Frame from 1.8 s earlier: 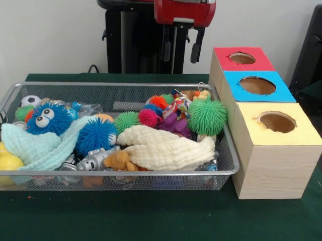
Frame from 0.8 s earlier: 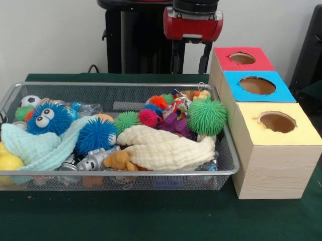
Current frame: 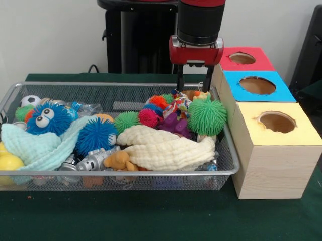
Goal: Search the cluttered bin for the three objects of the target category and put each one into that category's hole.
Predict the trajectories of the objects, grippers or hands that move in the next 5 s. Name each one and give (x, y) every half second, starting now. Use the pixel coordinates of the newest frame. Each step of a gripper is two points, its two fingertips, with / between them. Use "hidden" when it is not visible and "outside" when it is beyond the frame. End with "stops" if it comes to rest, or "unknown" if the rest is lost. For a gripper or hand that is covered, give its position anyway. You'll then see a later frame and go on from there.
yellow plush duck: (202, 97) (203, 97) (204, 97) (203, 97) (201, 98) (198, 100) (197, 102) (199, 102) (202, 95) (210, 84) (220, 77)
robot gripper: (180, 92)/(206, 93) (194, 104)/(219, 105) (197, 103)/(221, 105) (194, 98)/(218, 101) (190, 95)/(212, 98) (185, 99)/(207, 102) (187, 103)/(204, 105) (192, 103)/(203, 105) (195, 95)/(206, 96) (202, 82)/(214, 82) (210, 75)/(224, 74)

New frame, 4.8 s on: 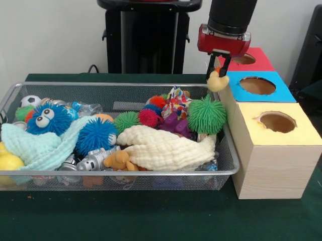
yellow plush duck: (217, 81) (224, 71) (242, 51) (246, 47) (240, 51) (240, 57) (243, 57) (246, 56) (247, 57) hidden hidden
robot gripper: (208, 78)/(221, 78) (213, 69)/(228, 68) (231, 50)/(246, 48) (236, 46)/(251, 44) (232, 49)/(244, 49) (234, 54)/(245, 55) (238, 55)/(249, 56) (234, 59)/(256, 61) (236, 57)/(260, 59) (240, 46)/(261, 49) (234, 40)/(257, 44)

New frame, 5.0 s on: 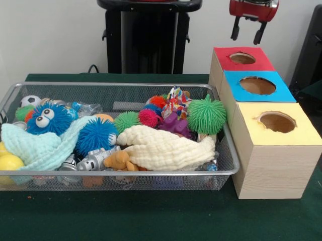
robot gripper: (234, 40)/(257, 44) (220, 51)/(245, 57) (191, 68)/(217, 76) (153, 84)/(180, 93) (124, 109)/(154, 118) (129, 126)/(160, 135) (135, 140)/(166, 147) (129, 155)/(159, 162) (118, 165)/(149, 172) stops

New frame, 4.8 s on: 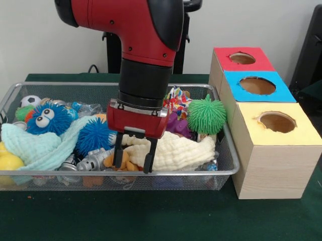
brown plush animal: (121, 164) (121, 164) (121, 164) (121, 164) (121, 164) (121, 165) (121, 166) (122, 166) (129, 158) (149, 133) (161, 115)
robot gripper: (117, 167)/(147, 173) (118, 166)/(148, 173) (118, 165)/(147, 172) (115, 162)/(144, 168) (107, 158)/(136, 164) (106, 159)/(134, 165) (108, 161)/(131, 165) (114, 160)/(126, 162) (121, 151)/(133, 153) (139, 124)/(152, 126) (152, 106)/(165, 108)

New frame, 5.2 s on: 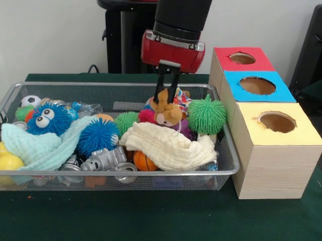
brown plush animal: (166, 109) (188, 90) (206, 70) (224, 49) (245, 30) (253, 22) (249, 26) (250, 32) (251, 39) (236, 55) (235, 57)
robot gripper: (156, 101)/(170, 102) (179, 83)/(191, 85) (197, 64)/(209, 65) (215, 43)/(226, 45) (236, 24)/(247, 26) (245, 16)/(254, 18) (242, 21)/(251, 23) (243, 27)/(252, 29) (243, 33)/(253, 36) (229, 50)/(238, 53) (227, 55)/(237, 58)

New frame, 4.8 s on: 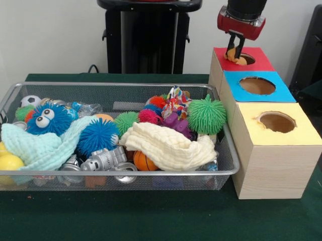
robot gripper: (227, 55)/(237, 58) (227, 55)/(238, 59) (226, 54)/(245, 60) (228, 44)/(249, 50) (226, 40)/(249, 46) (225, 39)/(245, 45) (228, 45)/(234, 47) (221, 50)/(228, 52) (219, 55)/(226, 57) (222, 54)/(228, 56) (228, 54)/(234, 56)

